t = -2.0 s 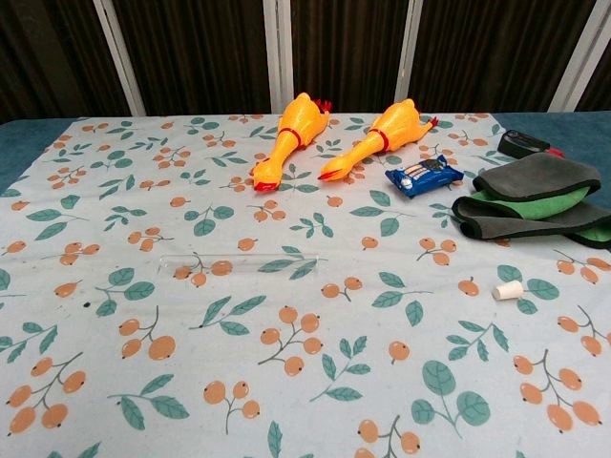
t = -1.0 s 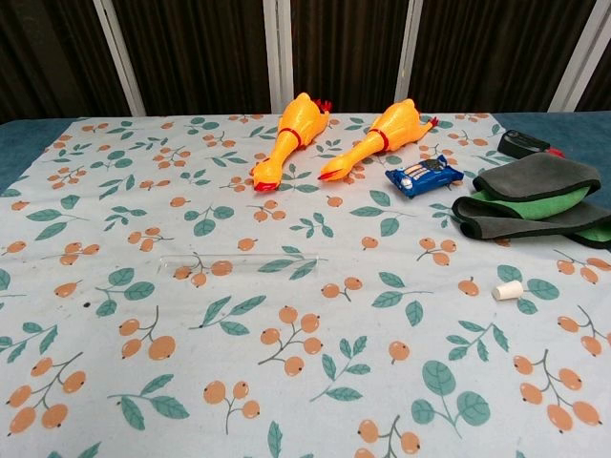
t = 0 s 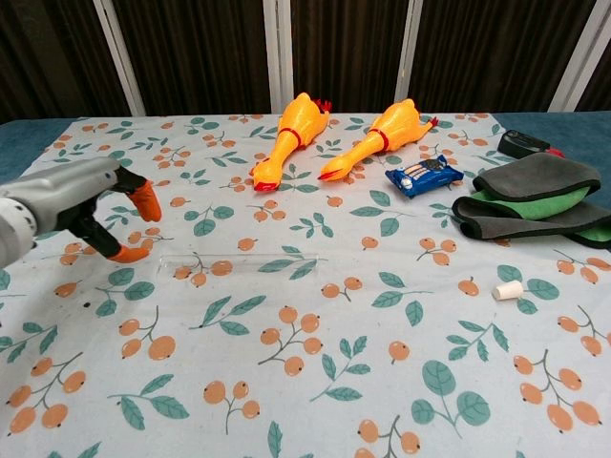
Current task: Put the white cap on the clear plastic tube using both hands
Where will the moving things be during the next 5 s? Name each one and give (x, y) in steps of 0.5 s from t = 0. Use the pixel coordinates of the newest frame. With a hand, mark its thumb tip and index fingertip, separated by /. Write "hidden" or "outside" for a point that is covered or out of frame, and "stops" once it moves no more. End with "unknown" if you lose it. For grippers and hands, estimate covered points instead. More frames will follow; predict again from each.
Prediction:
clear plastic tube: (239, 264) (239, 264) (239, 264) (240, 257) (244, 233) (240, 208) (232, 178) (231, 137) (218, 126) (227, 128) (228, 125)
left robot hand: (148, 252)/(158, 219) (214, 266)/(218, 242) (231, 270)/(233, 251) (232, 264)/(234, 247) (235, 241)/(236, 226) (230, 217)/(229, 203) (222, 187)/(223, 172) (219, 148)/(220, 134) (203, 136)/(206, 122) (209, 138)/(212, 124) (211, 135)/(213, 121)
right robot hand: outside outside outside outside outside outside outside (561, 235)/(521, 177) (502, 277)/(480, 254) (506, 286)/(486, 264) (512, 289)/(492, 267)

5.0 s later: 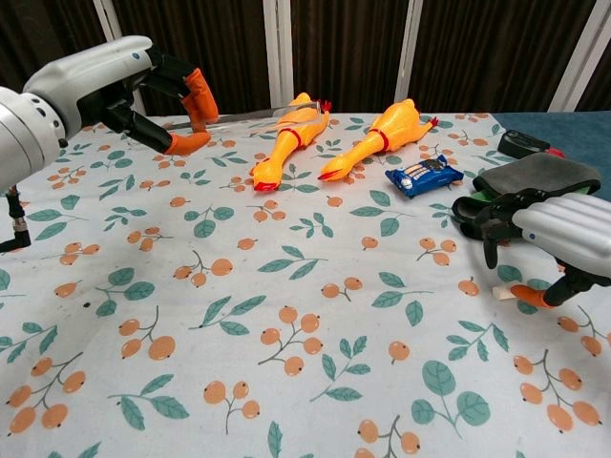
clear plastic tube: (228, 125) (230, 122) (228, 116) (226, 117) (230, 125) (260, 130) (287, 130) (300, 134) (299, 134) (289, 138) (300, 144)
white cap: (508, 291) (508, 291) (508, 291) (508, 291) (507, 282) (516, 191) (511, 112) (482, 86) (444, 91) (429, 87) (423, 93)
left robot hand: (211, 135)/(213, 121) (212, 133)/(215, 119) (209, 128)/(212, 114) (208, 129)/(211, 115) (212, 135)/(215, 121) (246, 140)/(247, 126) (273, 144)/(271, 129) (286, 149)/(284, 133) (286, 148)/(283, 133) (280, 151)/(276, 136) (291, 156)/(287, 142)
right robot hand: (512, 289)/(492, 267) (516, 285)/(497, 262) (523, 300)/(504, 278) (519, 302)/(502, 281) (513, 290)/(504, 274) (520, 199)/(514, 181) (515, 123)/(510, 101) (486, 99)/(481, 75) (449, 103)/(443, 81) (434, 99)/(427, 77) (428, 105)/(421, 83)

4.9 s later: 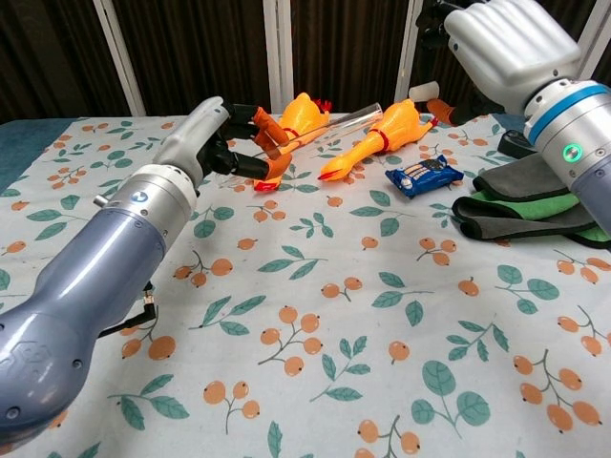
clear plastic tube: (299, 146) (303, 136) (308, 142) (315, 145) (316, 140) (316, 136) (319, 135) (324, 135) stops
white cap: (424, 92) (420, 96) (419, 98) (419, 102) (424, 101) (425, 102) (424, 104) stops
left robot hand: (290, 157)/(286, 144) (294, 148)/(288, 135) (301, 151)/(295, 139) (308, 154)/(302, 141) (308, 149)/(302, 135) (308, 145)/(302, 131) (311, 144)/(306, 130) (316, 144)/(310, 129) stops
right robot hand: (429, 104)/(422, 82) (425, 108)/(418, 86) (424, 110)/(417, 88) (423, 114)/(417, 92) (430, 113)/(422, 91) (431, 113)/(424, 91) (429, 115)/(423, 93) stops

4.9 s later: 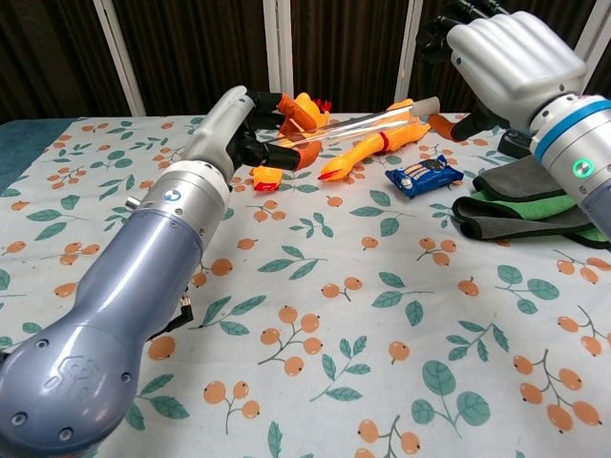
clear plastic tube: (328, 134) (330, 133) (331, 133) (335, 132) (329, 142) (320, 154) (298, 196) (272, 231) (255, 255) stops
white cap: (425, 107) (424, 106) (419, 104) (424, 106) (415, 119) (405, 134) (381, 182) (355, 222) (337, 245) stops
left robot hand: (320, 143)/(314, 129) (323, 143)/(316, 129) (328, 143)/(322, 128) (331, 142)/(326, 127) (322, 151)/(317, 135) (311, 162)/(306, 145) (292, 205)/(288, 189) (269, 238)/(266, 222) (248, 250)/(246, 222) (203, 213)/(204, 152) (152, 173)/(157, 94)
right robot hand: (430, 118)/(424, 96) (429, 118)/(423, 95) (422, 115)/(416, 94) (426, 117)/(420, 95) (440, 130)/(420, 78) (456, 143)/(427, 69) (483, 156)/(453, 80) (493, 146)/(463, 69) (501, 136)/(472, 55) (534, 130)/(509, 30) (577, 128)/(559, 10)

